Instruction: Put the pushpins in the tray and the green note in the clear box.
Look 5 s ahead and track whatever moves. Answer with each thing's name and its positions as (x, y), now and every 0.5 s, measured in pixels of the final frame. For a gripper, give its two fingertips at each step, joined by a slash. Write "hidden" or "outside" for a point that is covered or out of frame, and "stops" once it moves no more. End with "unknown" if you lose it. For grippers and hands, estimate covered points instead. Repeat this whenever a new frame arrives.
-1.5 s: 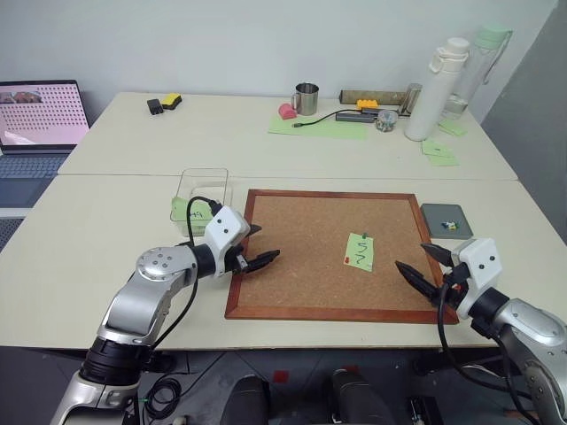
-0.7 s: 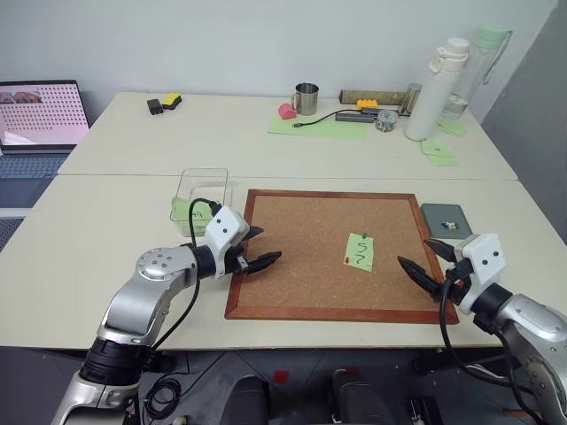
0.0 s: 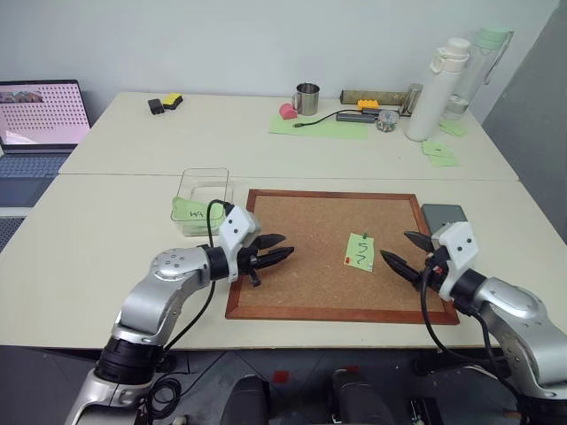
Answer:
green pushpin: (364, 236) hidden hidden hidden hidden hidden hidden hidden (431, 216) (435, 217) hidden
left gripper: (294, 249)/(286, 237) (302, 254)/(296, 245) (309, 258)/(306, 253) (315, 262)/(314, 259) (316, 262)/(314, 260) (315, 263)/(313, 260) stops
right gripper: (380, 250)/(404, 232) (371, 244)/(388, 231) (362, 238)/(372, 230) (356, 232)/(360, 229) (363, 213)/(367, 210) (437, 207)/(441, 205) (432, 207)/(447, 204) (404, 220)/(416, 216) (359, 263)/(368, 255) (359, 264)/(362, 260) (372, 236)/(375, 233)

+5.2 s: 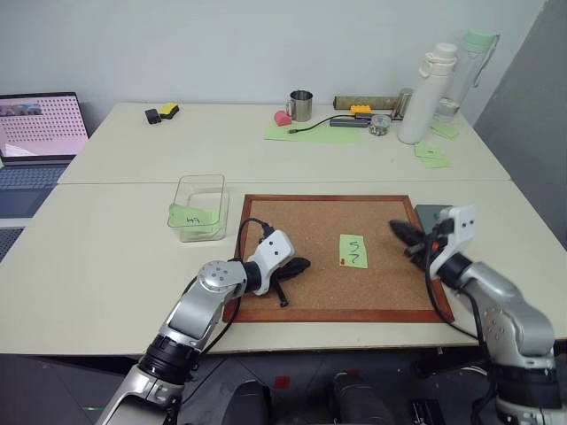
green note: (353, 251) (352, 251) (351, 251) (350, 251) (350, 248) (352, 239) (352, 232) (343, 230) (328, 229) (326, 229) (318, 231)
left gripper: (311, 264)/(309, 261) (310, 264)/(308, 262) (308, 265)/(307, 262) (307, 265)/(305, 262) (307, 265)/(304, 262) (307, 264)/(302, 260) (314, 251)/(310, 247) (328, 231)/(327, 228) (335, 231)/(333, 229) (336, 237)/(334, 234) (326, 236)/(325, 233)
right gripper: (389, 223)/(392, 220) (422, 212)/(430, 210) (409, 217)/(420, 213) (347, 246)/(357, 237) (330, 258)/(338, 249) (334, 247)/(338, 242) (335, 244)/(337, 240) (328, 251)/(329, 247) (314, 256)/(316, 251) (310, 254)/(312, 249) (326, 232)/(327, 228)

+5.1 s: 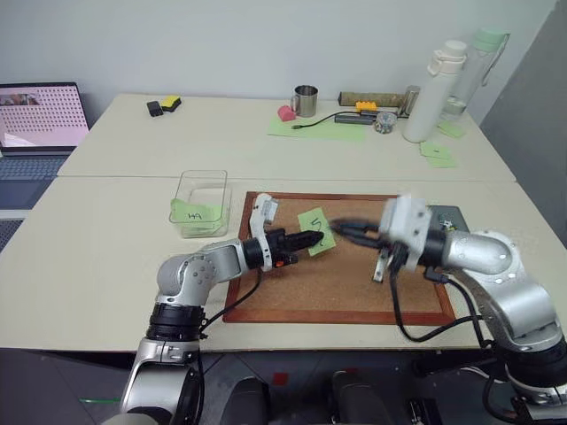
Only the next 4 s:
green note: (316, 232) (364, 244) (370, 247) (364, 249) (363, 246) (338, 223) (240, 183) (198, 191) (209, 208)
left gripper: (323, 236)/(322, 233) (369, 249)/(367, 246) (374, 253)/(372, 250) (369, 254)/(367, 251) (368, 251)/(366, 249) (345, 228)/(343, 226) (247, 191)/(244, 188) (195, 183)/(182, 182) (206, 181)/(179, 180)
right gripper: (330, 227)/(331, 222) (425, 210)/(428, 207) (442, 208)/(445, 205) (439, 209)/(443, 206) (435, 214)/(445, 209) (433, 198)/(445, 192) (369, 222)/(377, 209) (327, 244)/(333, 227) (330, 240)/(336, 225)

